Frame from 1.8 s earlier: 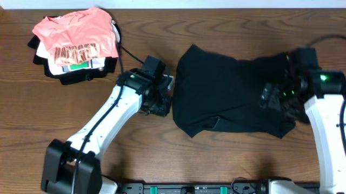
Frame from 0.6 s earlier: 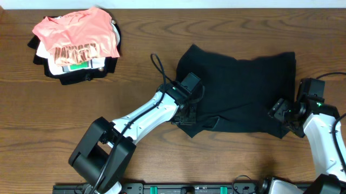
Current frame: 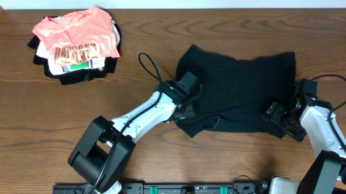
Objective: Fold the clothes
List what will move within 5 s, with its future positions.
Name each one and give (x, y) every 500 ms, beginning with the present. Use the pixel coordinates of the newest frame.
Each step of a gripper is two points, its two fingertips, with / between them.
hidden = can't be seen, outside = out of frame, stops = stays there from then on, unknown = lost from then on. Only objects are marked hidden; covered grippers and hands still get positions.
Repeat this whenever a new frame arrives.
black T-shirt: (234, 93) (234, 93) (235, 93) (235, 93) (235, 93) (235, 93) (234, 94) (228, 95) (224, 92) (224, 88) (223, 88)
robot's left gripper: (172, 116)/(188, 113) (175, 119)/(190, 116) (183, 119)/(184, 119) (183, 119)/(184, 119) (184, 119)/(184, 119) (184, 119)/(184, 119) (183, 118)/(184, 118) (170, 110)/(170, 110) (159, 113)/(160, 113) (166, 80)/(167, 80) (166, 84)/(166, 84)
robot's right gripper: (269, 118)/(291, 133) (267, 118)/(289, 133) (266, 120)/(288, 136) (275, 115)/(295, 130) (272, 117)/(290, 130) (274, 121)/(291, 133) (286, 131)/(286, 131) (284, 131)/(284, 131) (281, 134)/(281, 134) (286, 109)/(286, 109) (279, 109)/(280, 110)

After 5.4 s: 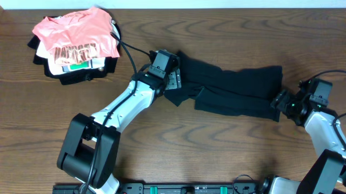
black T-shirt: (221, 88) (221, 88) (221, 88) (221, 88) (221, 88) (221, 88) (220, 87) (218, 85) (215, 89) (212, 94) (211, 95)
robot's left gripper: (155, 80)/(175, 77) (155, 56)/(176, 56) (163, 48)/(184, 50) (171, 44)/(190, 49) (173, 51)/(192, 56) (174, 52)/(191, 57) (183, 54)/(183, 54) (177, 49)/(178, 49) (173, 57)/(173, 57) (162, 75)/(163, 75) (151, 81)/(167, 85)
robot's right gripper: (274, 98)/(289, 108) (283, 70)/(295, 76) (272, 68)/(288, 73) (268, 67)/(282, 71) (268, 66)/(284, 70) (269, 66)/(283, 69) (276, 67)/(277, 68) (279, 70)/(279, 70) (276, 82)/(276, 82) (274, 89)/(275, 89) (267, 87)/(283, 94)

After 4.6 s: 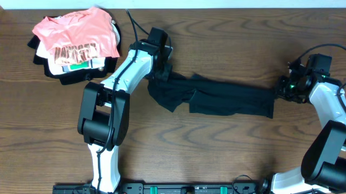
black T-shirt: (211, 95) (211, 95) (211, 95) (216, 94) (221, 93) (225, 92) (225, 92) (223, 92) stops
robot's left gripper: (160, 78)/(163, 78) (150, 79)/(167, 84) (140, 59)/(165, 64) (130, 58)/(156, 59) (130, 58)/(156, 59) (130, 58)/(156, 59) (130, 58)/(156, 59) (130, 57)/(157, 58) (130, 57)/(157, 58) (143, 67)/(167, 65) (168, 80)/(187, 78)
robot's right gripper: (273, 89)/(276, 91) (267, 87)/(283, 94) (258, 92)/(273, 99) (264, 101)/(264, 101) (295, 87)/(295, 87) (262, 87)/(262, 87) (238, 89)/(255, 91) (217, 91)/(234, 90) (210, 80)/(228, 79) (228, 75)/(248, 76) (242, 72)/(262, 76)

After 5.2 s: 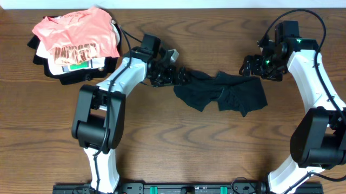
black T-shirt: (221, 92) (221, 92) (225, 92) (209, 88) (203, 86) (203, 86) (212, 87) (218, 88) (226, 89) (230, 88) (229, 88)
robot's left gripper: (172, 84)/(190, 82) (174, 88)/(192, 86) (188, 91)/(188, 91) (167, 80)/(167, 79) (168, 79)/(168, 79) (170, 80)/(171, 80) (198, 81)/(198, 81) (228, 84)/(229, 85) (224, 82)/(235, 88) (224, 79)/(235, 85) (176, 54)/(189, 56)
robot's right gripper: (241, 72)/(262, 76) (241, 73)/(262, 76) (241, 74)/(262, 77) (247, 76)/(251, 77) (237, 85)/(237, 85) (235, 89)/(235, 89) (232, 88)/(232, 88) (230, 87)/(230, 87) (232, 85)/(241, 88) (251, 74)/(261, 77) (235, 80)/(246, 82)

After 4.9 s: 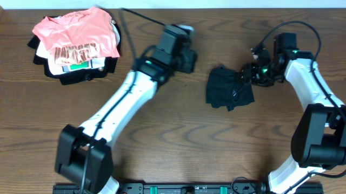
robot's left gripper: (185, 56)/(198, 58) (174, 57)/(187, 58) (173, 58)/(186, 59) (170, 63)/(186, 65) (179, 69)/(196, 71) (197, 71)/(212, 75) (200, 81)/(216, 84) (206, 82)/(220, 87) (205, 79)/(222, 86) (212, 81)/(228, 88) (217, 84)/(224, 84)
robot's right gripper: (237, 78)/(249, 80) (245, 78)/(249, 78) (255, 76)/(255, 76) (250, 82)/(272, 85) (261, 68)/(284, 76) (264, 64)/(288, 70) (263, 66)/(288, 71) (262, 68)/(286, 73) stops

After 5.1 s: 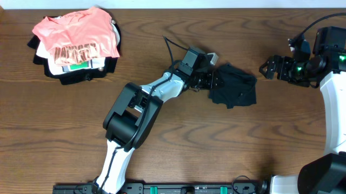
black T-shirt: (233, 87) (214, 64) (190, 36) (149, 13) (107, 2) (80, 6) (68, 14) (70, 20) (74, 26) stops
robot's left gripper: (220, 83)/(223, 83) (209, 69)/(210, 68) (186, 29)/(186, 29) (143, 8)/(143, 8) outside outside (62, 14)/(62, 13) (59, 25)/(51, 8) (72, 39)/(60, 19) (67, 59)/(55, 37) (43, 59)/(39, 36)
robot's right gripper: (261, 69)/(285, 75) (261, 69)/(285, 75) (261, 69)/(285, 75) (261, 69)/(285, 75) (260, 67)/(283, 72) (260, 65)/(283, 70) (261, 61)/(284, 65) (260, 58)/(284, 63) (253, 57)/(276, 60) (246, 58)/(269, 59) (232, 55)/(255, 47)

